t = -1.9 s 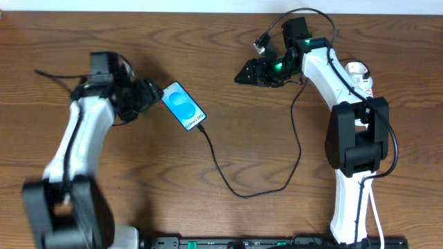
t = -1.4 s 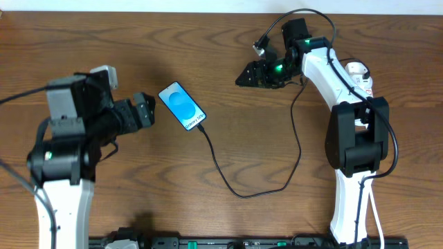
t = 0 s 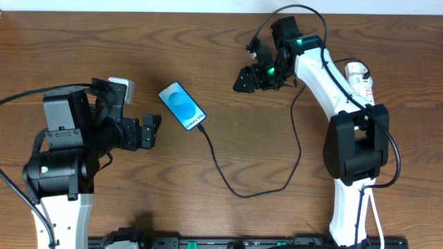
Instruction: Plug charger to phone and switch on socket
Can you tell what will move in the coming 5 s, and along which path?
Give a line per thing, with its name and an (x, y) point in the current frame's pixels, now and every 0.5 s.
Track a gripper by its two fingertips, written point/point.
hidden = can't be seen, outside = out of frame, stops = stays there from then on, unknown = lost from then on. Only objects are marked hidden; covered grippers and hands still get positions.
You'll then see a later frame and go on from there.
robot's right gripper: (235, 88)/(252, 86) (235, 90)/(253, 88) (237, 94)/(253, 92) (272, 64)/(277, 64) (315, 59)/(315, 59) (375, 56)/(375, 56) (400, 71)/(400, 71) (391, 86)/(391, 86) (389, 83)/(389, 83) (389, 82)/(389, 82) (376, 84)/(376, 84)

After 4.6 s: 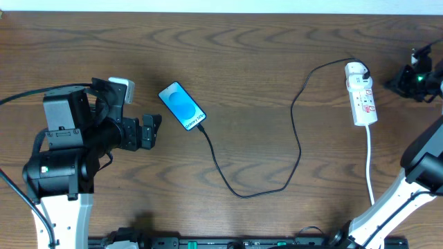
robot's right gripper: (387, 82)/(387, 82) (376, 84)/(376, 84) (376, 85)/(376, 85) (374, 86)/(374, 86) (373, 87)/(373, 87) (373, 88)/(373, 88) stops

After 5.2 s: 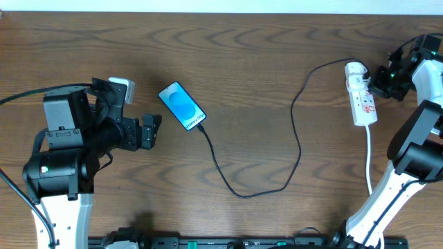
robot's right gripper: (369, 89)/(369, 89) (369, 89)/(369, 89) (369, 90)/(369, 90) (370, 89)/(370, 89) (372, 86)/(372, 86) (374, 86)/(374, 86) (394, 64)/(394, 64) (362, 53)/(365, 53) (312, 56)/(342, 54) (313, 57)/(345, 55) (313, 57)/(346, 55)

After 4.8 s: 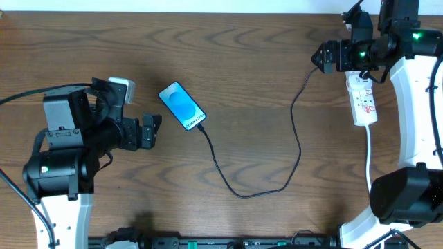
robot's right gripper: (313, 57)/(346, 55) (313, 57)/(346, 55) (313, 57)/(346, 55) (314, 57)/(346, 55) (318, 51)/(352, 46) (324, 55)/(366, 38) (321, 109)/(363, 87) (317, 141)/(358, 122) (314, 141)/(355, 126) (313, 144)/(353, 132) (312, 147)/(350, 135)

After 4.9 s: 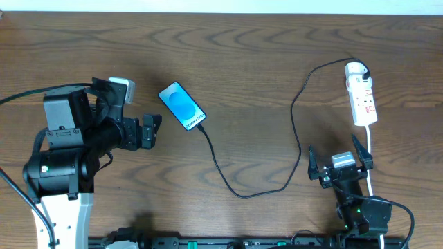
robot's left gripper: (122, 110)/(159, 118) (122, 110)/(159, 118) (122, 110)/(159, 118) (120, 109)/(157, 118) (115, 107)/(155, 119) (116, 119)/(156, 129) (120, 133)/(158, 142) (120, 137)/(158, 145) stops

